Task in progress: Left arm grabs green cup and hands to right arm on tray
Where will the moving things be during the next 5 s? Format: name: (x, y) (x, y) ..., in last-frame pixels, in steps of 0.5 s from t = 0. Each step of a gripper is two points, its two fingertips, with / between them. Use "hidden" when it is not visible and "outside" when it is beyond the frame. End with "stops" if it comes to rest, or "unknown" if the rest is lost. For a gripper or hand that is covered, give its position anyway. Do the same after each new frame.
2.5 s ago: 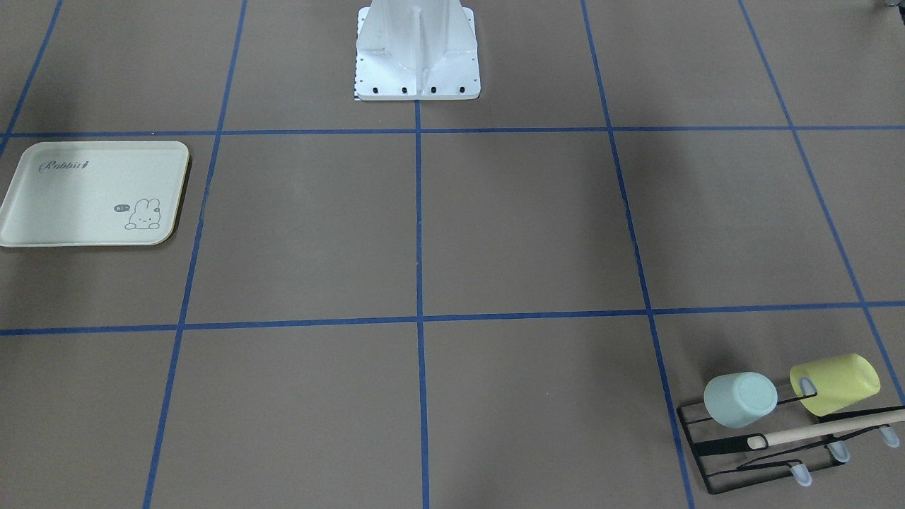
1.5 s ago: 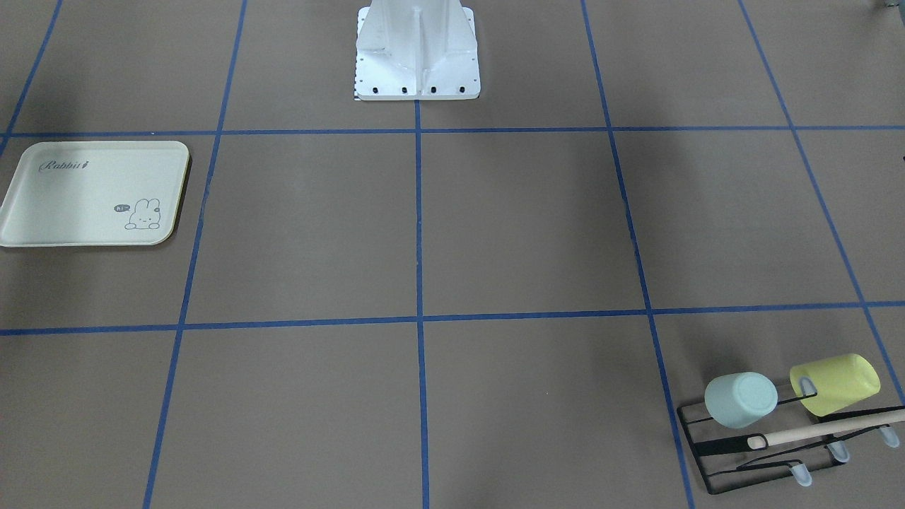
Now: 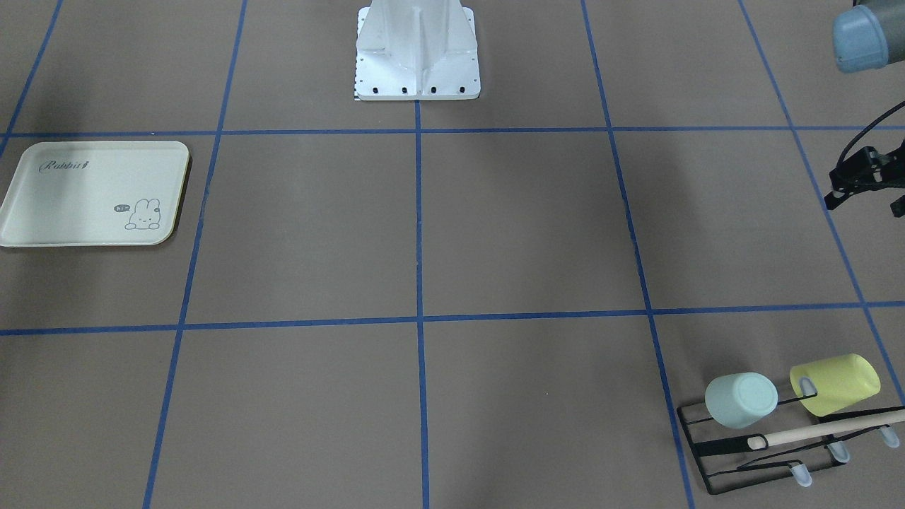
pale green cup: (740, 399) (740, 399) (740, 399) (740, 399) (740, 399) (740, 399) (746, 390) (758, 372) (770, 355) (734, 320) (641, 267)
robot's left gripper: (890, 213)/(829, 206) (814, 273)/(750, 269) (775, 339)/(708, 336) (778, 368)/(711, 365) (779, 379)/(713, 377) (781, 386)/(716, 386) (779, 393)/(717, 394) (771, 397)/(725, 398) (799, 374)/(748, 376) (800, 270)/(748, 272) (706, 217)/(664, 220)

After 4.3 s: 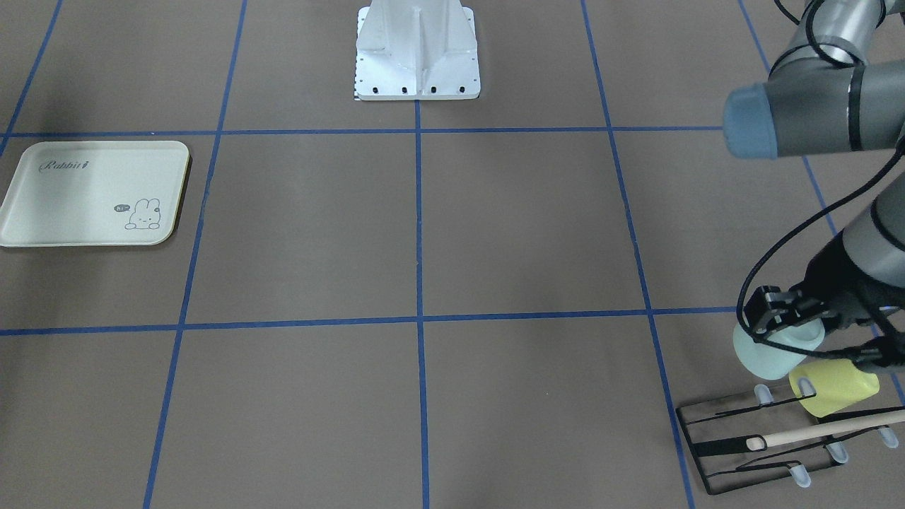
pale green cup: (776, 345) (684, 291) (591, 238) (504, 185) (446, 133) (424, 82) (402, 31) (392, 11) (387, 7) (380, 5) (373, 3)
robot's left gripper: (810, 314)/(757, 315) (759, 236)/(712, 239) (632, 204)/(594, 207) (531, 188)/(499, 187) (459, 127)/(435, 113) (429, 61)/(415, 42) (410, 21)/(401, 1) (405, 8)/outside (396, 4)/outside outside outside
robot's right gripper: outside outside (47, 210)/outside (144, 196)/(101, 215) (221, 155)/(187, 180) (249, 84)/(232, 120) (296, 31)/(293, 74) (324, 9)/(328, 54) outside/(346, 42) stops

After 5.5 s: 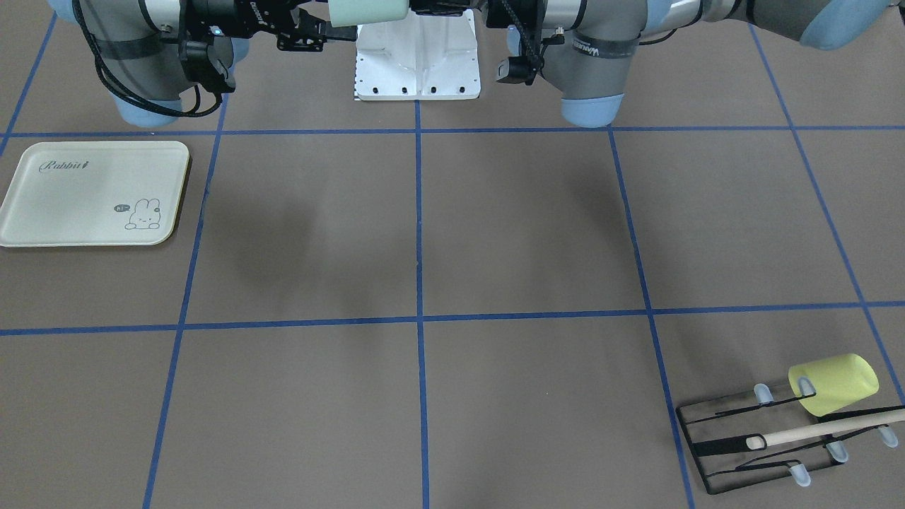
pale green cup: (368, 3) (356, 5) (345, 8) (320, 34) (252, 134) (183, 170) (112, 170) (84, 172) (77, 176) stops
robot's left gripper: outside outside (382, 2)/outside (433, 34)/(437, 17) (497, 91)/(496, 74) (545, 149)/(527, 136) (565, 177)/(538, 170) stops
robot's right gripper: outside/(358, 30) (358, 8)/(359, 15) (357, 8)/(358, 10) (317, 43)/(318, 45) (245, 147)/(245, 149) (154, 208)/(153, 208) (82, 182)/(80, 182) (63, 178)/(60, 178) (59, 180)/(56, 179) (55, 183)/(53, 183) (59, 184)/(48, 184)

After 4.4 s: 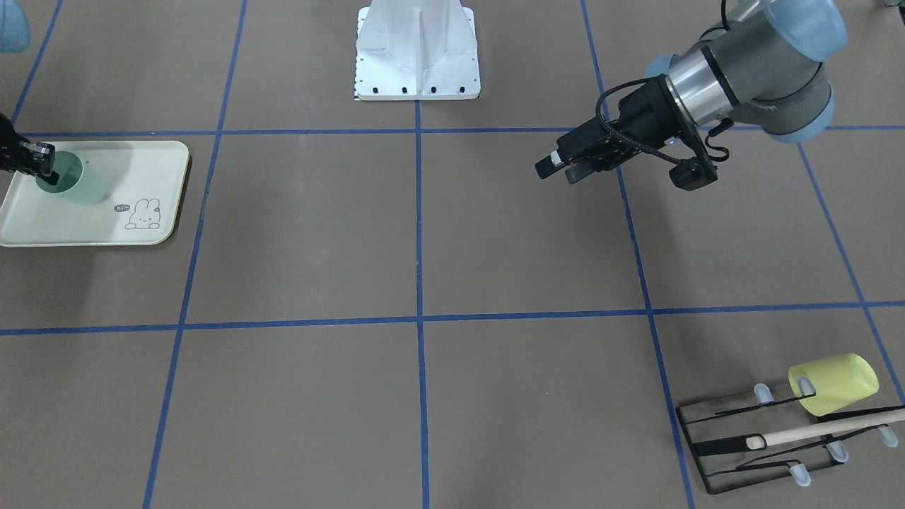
robot's left gripper: (566, 179)/(539, 173) (566, 179)/(539, 173) (578, 182)/(551, 176) (674, 218)/(643, 209) (839, 237)/(792, 225) outside/(879, 206) outside outside outside/(904, 167) stops
robot's right gripper: (56, 183)/(54, 183) (57, 185)/(49, 184) (51, 170)/(15, 170) outside outside outside outside outside stops

